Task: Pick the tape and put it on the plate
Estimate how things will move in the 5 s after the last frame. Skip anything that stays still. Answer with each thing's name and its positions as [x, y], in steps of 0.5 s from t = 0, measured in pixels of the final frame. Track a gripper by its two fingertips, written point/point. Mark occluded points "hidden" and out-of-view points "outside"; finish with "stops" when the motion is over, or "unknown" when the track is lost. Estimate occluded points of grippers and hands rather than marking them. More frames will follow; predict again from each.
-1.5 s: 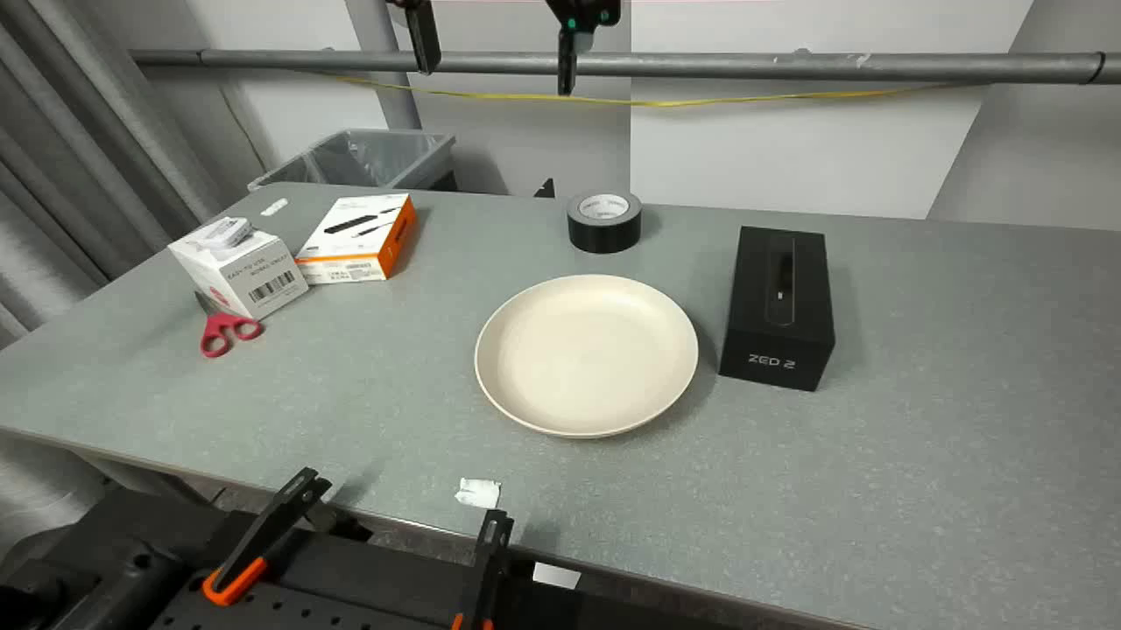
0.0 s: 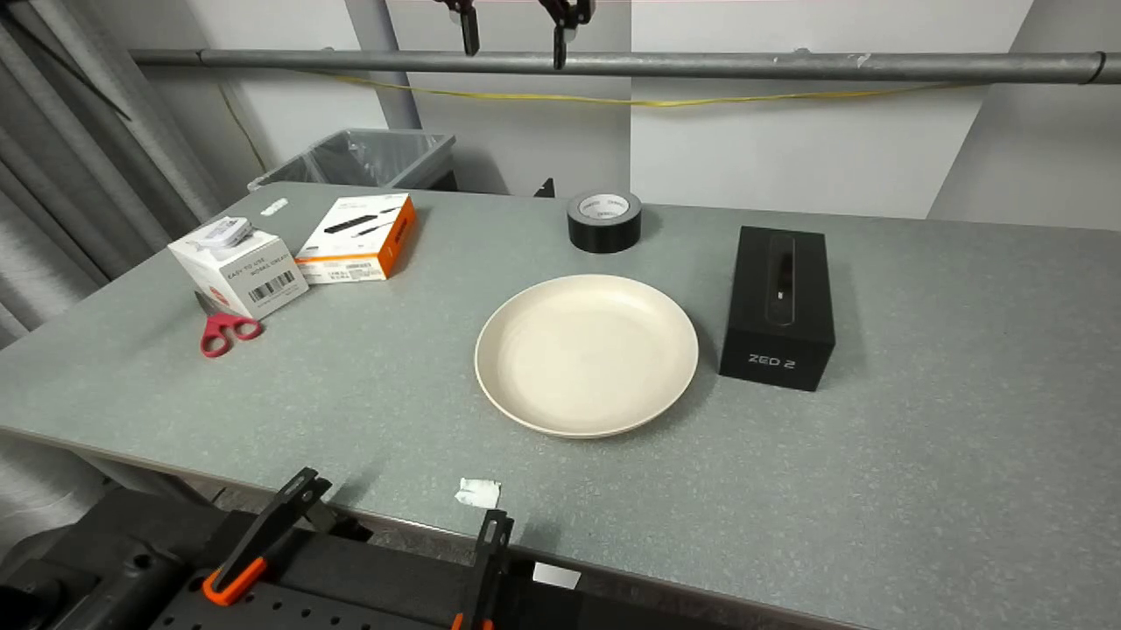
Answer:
black tape roll: [604, 222] [604, 222] [604, 222] [604, 222] [604, 222] [604, 222] [608, 198] [623, 150] [619, 191] [603, 278] [592, 342]
robot gripper: [471, 54]/[559, 68] [494, 101]/[569, 113] [517, 147]/[579, 158] [538, 186]/[587, 196] [548, 199]/[587, 203] [559, 211]/[587, 211] [572, 189]/[590, 190] [582, 142]/[602, 142] [572, 183]/[594, 183] [553, 270]/[577, 270] [538, 333]/[570, 336]

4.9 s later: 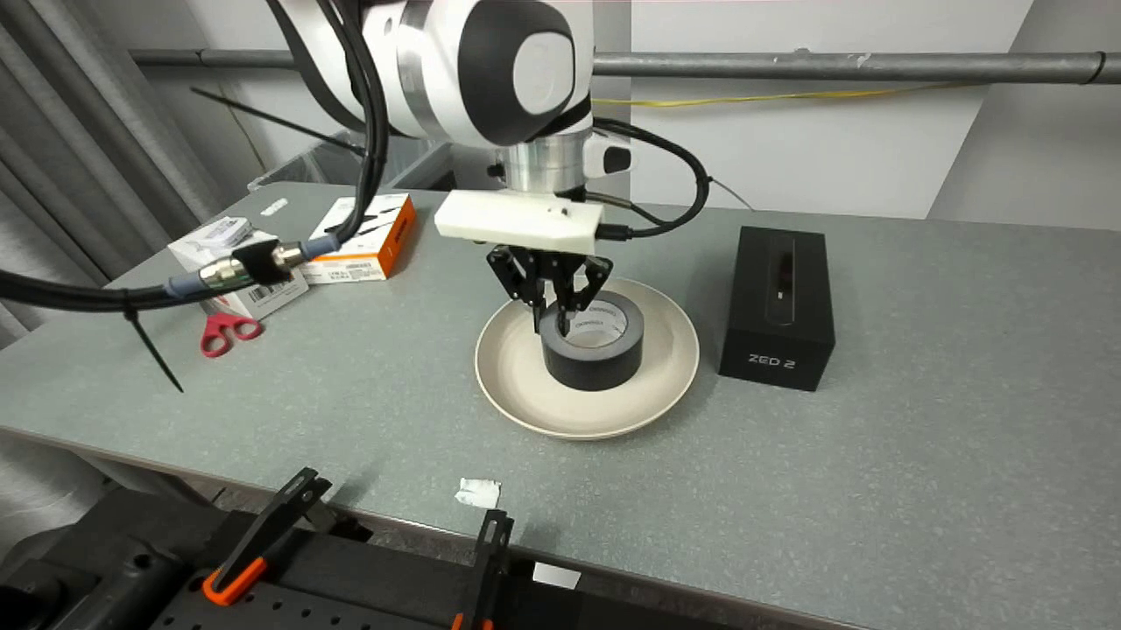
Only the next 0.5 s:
robot gripper: [540, 333]/[564, 334] [534, 335]/[588, 341]

